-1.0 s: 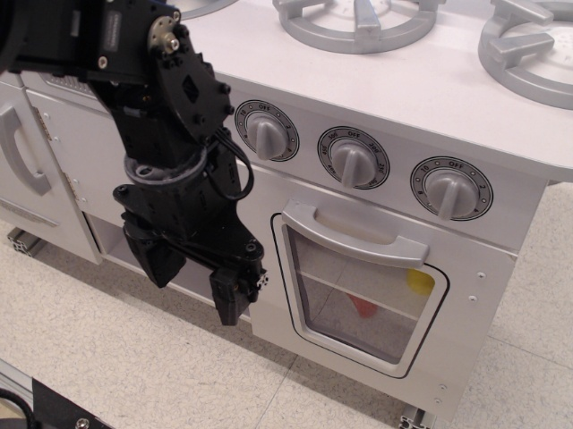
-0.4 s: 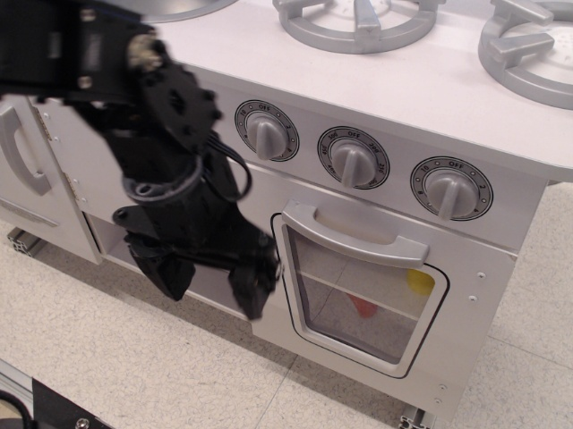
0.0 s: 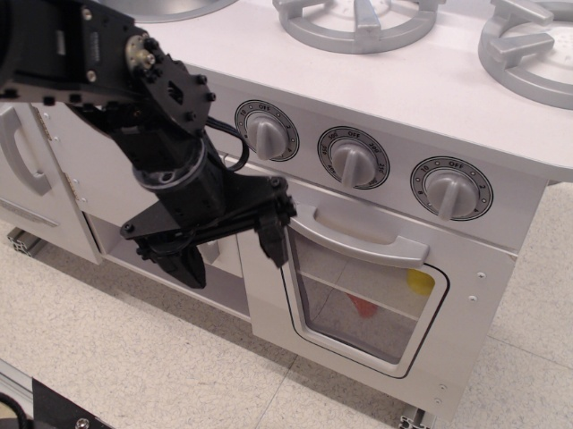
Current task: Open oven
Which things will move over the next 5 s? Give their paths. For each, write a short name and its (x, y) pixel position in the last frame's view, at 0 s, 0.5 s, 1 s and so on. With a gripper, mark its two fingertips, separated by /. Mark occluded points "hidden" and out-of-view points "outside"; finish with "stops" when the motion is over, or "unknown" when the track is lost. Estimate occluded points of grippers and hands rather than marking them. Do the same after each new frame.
white oven door with window and handle: (360, 291) (360, 291) (360, 291) (360, 291) (360, 291) (350, 320) (348, 326) (348, 326) (348, 326) (348, 331) (358, 384)
black two-finger gripper: (200, 287)/(280, 266) (247, 285)/(303, 240) (273, 273)/(315, 217) (297, 282)/(336, 225) (315, 292)/(354, 235) (273, 324)/(323, 269) (223, 299)/(288, 251) (215, 248)/(286, 219) (209, 217)/(283, 208) (212, 254)/(287, 247) (229, 337)/(305, 325)

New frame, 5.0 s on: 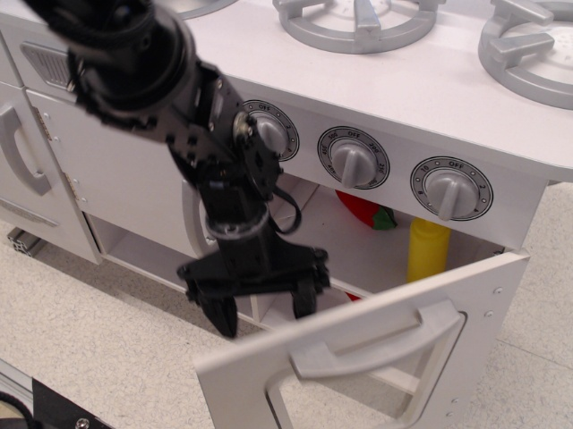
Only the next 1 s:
white oven door with window and handle: (358, 384) (417, 389) (476, 393)
black two-finger gripper: (229, 337)/(305, 325) (265, 374)/(347, 367) (300, 411)/(389, 408)

